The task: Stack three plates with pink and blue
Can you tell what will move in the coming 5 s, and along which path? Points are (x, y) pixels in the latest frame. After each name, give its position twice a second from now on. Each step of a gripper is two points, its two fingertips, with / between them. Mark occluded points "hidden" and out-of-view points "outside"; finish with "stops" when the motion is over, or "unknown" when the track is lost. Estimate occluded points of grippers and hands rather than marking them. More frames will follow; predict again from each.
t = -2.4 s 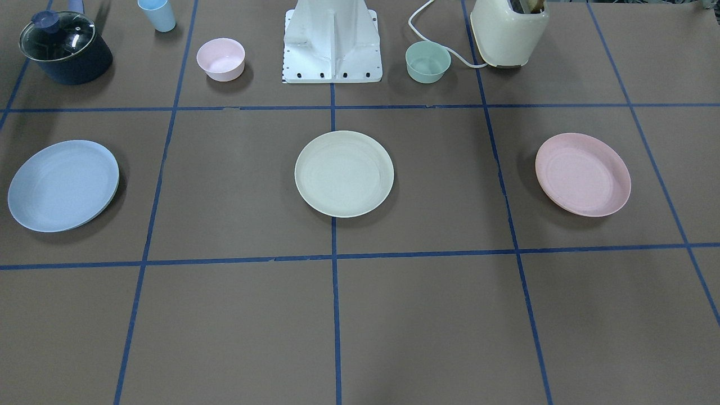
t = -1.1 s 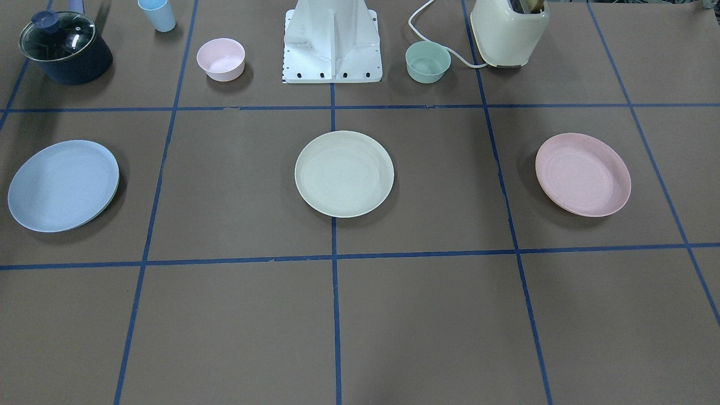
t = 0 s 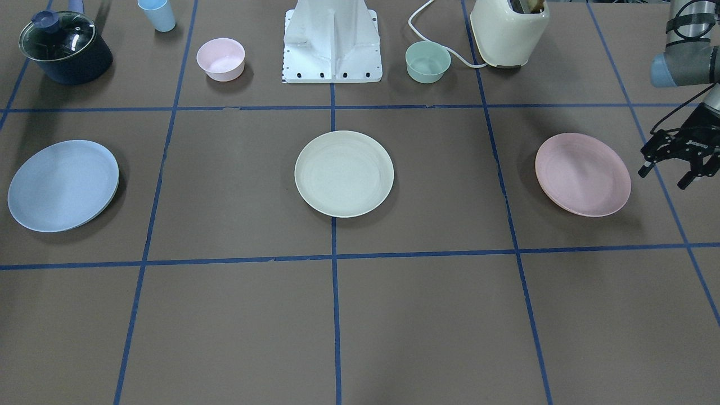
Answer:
pink plate: (583, 174) (583, 174) (574, 169) (554, 165) (482, 167) (412, 169) (353, 169) (350, 170) stops
blue plate: (63, 186) (63, 186) (63, 186) (63, 186) (63, 186) (63, 186) (63, 186) (63, 186) (63, 186) (70, 185) (79, 184)
robot's left gripper: (680, 188)/(643, 177) (648, 187)/(614, 178) (627, 187)/(606, 180) (606, 177)/(604, 175) (580, 179)/(578, 178) (455, 176)/(453, 175) (399, 172)/(397, 171) (418, 175)/(395, 169) (543, 192)/(502, 173) (595, 193)/(551, 174) (596, 194)/(552, 175)
robot's right gripper: outside outside outside outside outside outside outside outside (7, 188)/outside (33, 187)/outside (23, 190)/(16, 191)

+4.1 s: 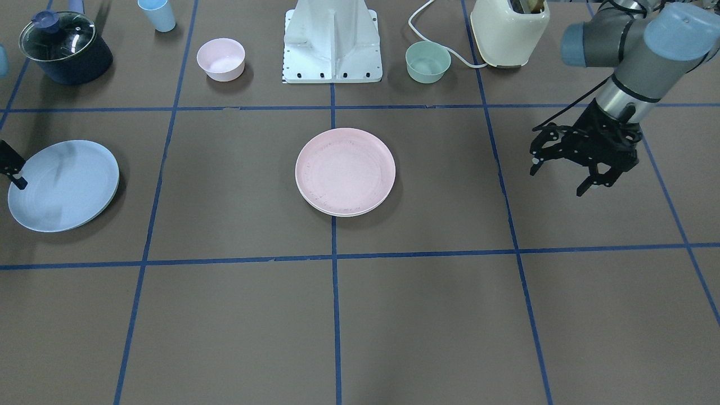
blue plate: (63, 186) (72, 185) (81, 184) (123, 184) (207, 186) (282, 187) (305, 181) (328, 174) (344, 170) stops
robot's left gripper: (572, 193)/(530, 174) (596, 193)/(552, 174) (596, 194)/(553, 175) (598, 194)/(554, 175) (601, 193)/(557, 174) (602, 193)/(558, 175) (601, 193)/(557, 175) (601, 193)/(557, 175) (629, 192)/(583, 176) (696, 180)/(648, 172) outside
robot's right gripper: (21, 191)/outside (32, 187)/(0, 194) (25, 189)/(22, 190) (42, 201)/(40, 201) (136, 203)/(134, 204) (259, 185)/(257, 185) (295, 168)/(293, 168) (304, 164)/(284, 168) (257, 179)/(211, 185) (67, 204)/(7, 223) outside

